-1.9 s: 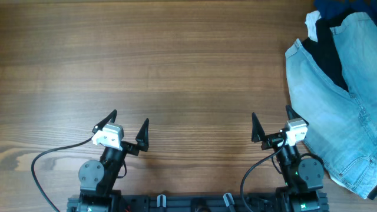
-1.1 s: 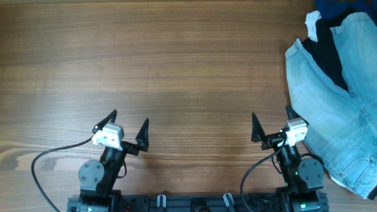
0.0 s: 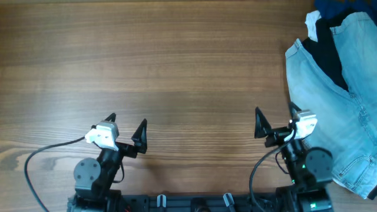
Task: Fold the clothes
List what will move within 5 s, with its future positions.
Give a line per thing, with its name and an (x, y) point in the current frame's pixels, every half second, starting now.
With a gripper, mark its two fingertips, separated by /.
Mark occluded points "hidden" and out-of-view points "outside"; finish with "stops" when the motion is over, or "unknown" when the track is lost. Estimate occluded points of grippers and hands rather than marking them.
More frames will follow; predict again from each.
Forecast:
light blue denim shorts: (343, 103) (343, 103) (343, 103) (343, 103) (343, 103) (343, 103) (343, 104) (342, 106) (342, 106) (340, 106) (331, 106)
robot's left gripper: (116, 115)/(145, 121) (115, 109)/(145, 111) (120, 111)/(149, 111) stops
robot's right gripper: (258, 108)/(288, 102) (254, 91)/(285, 89) (267, 86)/(297, 88) (285, 95)/(307, 100) (287, 99)/(298, 102) (292, 101)/(293, 101) (301, 88)/(301, 88) (274, 85)/(275, 85) (274, 89)/(300, 91) (294, 99)/(295, 99) (267, 88)/(267, 88)

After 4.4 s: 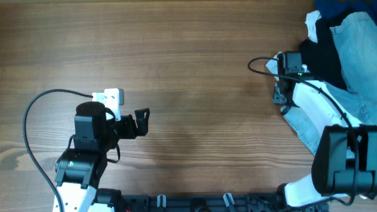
light blue denim shorts: (341, 106) (336, 107) (311, 101) (285, 94) (265, 89) (265, 89) (265, 89) (266, 89) (266, 90) (254, 92) (176, 90)
robot's left gripper: (120, 111)/(149, 111) (120, 112)/(149, 112) (120, 112)/(149, 112) (120, 112)/(149, 112) (121, 109)/(149, 110) (151, 117)/(175, 114) (197, 129)/(218, 121) (214, 135)/(230, 127) (221, 134)/(221, 134) (200, 135)/(200, 135) (85, 94)/(90, 75)
robot's right gripper: (288, 98)/(297, 99) (280, 94)/(280, 94) (223, 73)/(223, 73) (203, 60)/(214, 60) (255, 76)/(287, 83) (271, 90)/(302, 100) (277, 91)/(308, 103) stops

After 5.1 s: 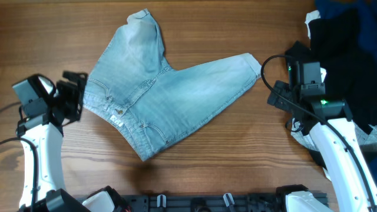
light blue denim shorts: (157, 90) (157, 90) (157, 90) (157, 90) (145, 84) (138, 81) (138, 81) (138, 81) (138, 82) (137, 82) (131, 91)
robot's left gripper: (82, 101)/(88, 76) (121, 134)/(136, 112) (139, 156)/(154, 138) (144, 151)/(149, 145) (131, 143)/(132, 143) (103, 148)/(116, 123) (119, 159)/(129, 133) (117, 141)/(125, 118) (115, 141)/(118, 129) (115, 137)/(115, 136) (98, 145)/(98, 145)
robot's right gripper: (277, 93)/(309, 105) (268, 92)/(299, 101) (267, 93)/(298, 101) (267, 93)/(298, 101) (267, 93)/(298, 101) (267, 93)/(298, 101) (267, 93)/(298, 101) (267, 93)/(298, 101) (266, 94)/(297, 102) (266, 94)/(297, 102) (246, 103)/(270, 109)

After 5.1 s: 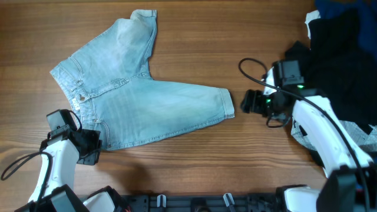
light blue denim shorts: (130, 92) (130, 92) (130, 92) (131, 94) (136, 97) (136, 99) (136, 99) (136, 99) (136, 99) (156, 79) (159, 79)
robot's left gripper: (97, 146)/(98, 146) (98, 147)/(98, 147) (98, 147)/(98, 147) (99, 149)/(99, 148) (101, 150)/(101, 149) (98, 150)/(98, 150) (98, 151)/(98, 150) (98, 151)/(98, 150) (98, 151)/(98, 151) (85, 112)/(85, 112) (70, 86)/(70, 86)
robot's right gripper: (241, 106)/(263, 112) (216, 115)/(236, 118) (220, 112)/(230, 115) (228, 115)/(228, 115) (246, 116)/(256, 119) (242, 123)/(252, 128) (222, 135)/(231, 141) (228, 127)/(236, 133) (234, 128)/(235, 128) (256, 84)/(257, 85) (310, 63)/(311, 64)

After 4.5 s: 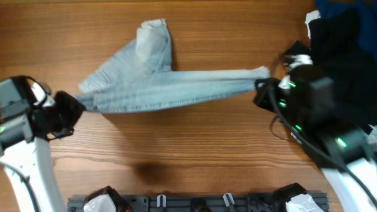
light blue denim shorts: (158, 78) (159, 79) (165, 72) (186, 29) (198, 14) (191, 58) (185, 65) (185, 74) (185, 83) (185, 92) (186, 101)
robot's left gripper: (84, 108)/(84, 108) (70, 86)/(70, 86) (86, 53)/(86, 53) outside (118, 3)/(118, 3) (116, 68)/(117, 68) (117, 84)/(118, 83) (122, 103)/(123, 102) (126, 125)/(126, 125) (114, 145)/(129, 136) (112, 124)/(126, 115)
robot's right gripper: (259, 82)/(260, 82) (314, 61)/(315, 61) (282, 40)/(283, 40) outside outside (284, 57)/(285, 57) (281, 70)/(281, 71) (279, 91)/(279, 91) (278, 112)/(279, 112) (273, 131)/(280, 135) (272, 126)/(280, 130)

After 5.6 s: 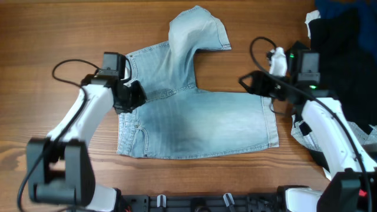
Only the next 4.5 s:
light blue denim shorts: (186, 101) (186, 101) (186, 101) (186, 101) (186, 101) (190, 99) (195, 101) (195, 104) (193, 105) (192, 105)
robot's left gripper: (139, 102)/(143, 100) (141, 111)/(145, 108) (141, 110)/(146, 108) (141, 111)/(146, 108) (141, 111)/(146, 108) (141, 111)/(146, 108) (143, 110)/(147, 107) (139, 108)/(143, 106) (119, 109)/(135, 101) (115, 138)/(134, 125)
robot's right gripper: (239, 79)/(251, 81) (219, 58)/(229, 64) (213, 49)/(220, 58) (213, 45)/(220, 55) (210, 48)/(212, 50) (233, 57)/(233, 57) (257, 81)/(257, 81) (260, 86)/(262, 88) (275, 73)/(283, 79) (275, 108)/(284, 114)

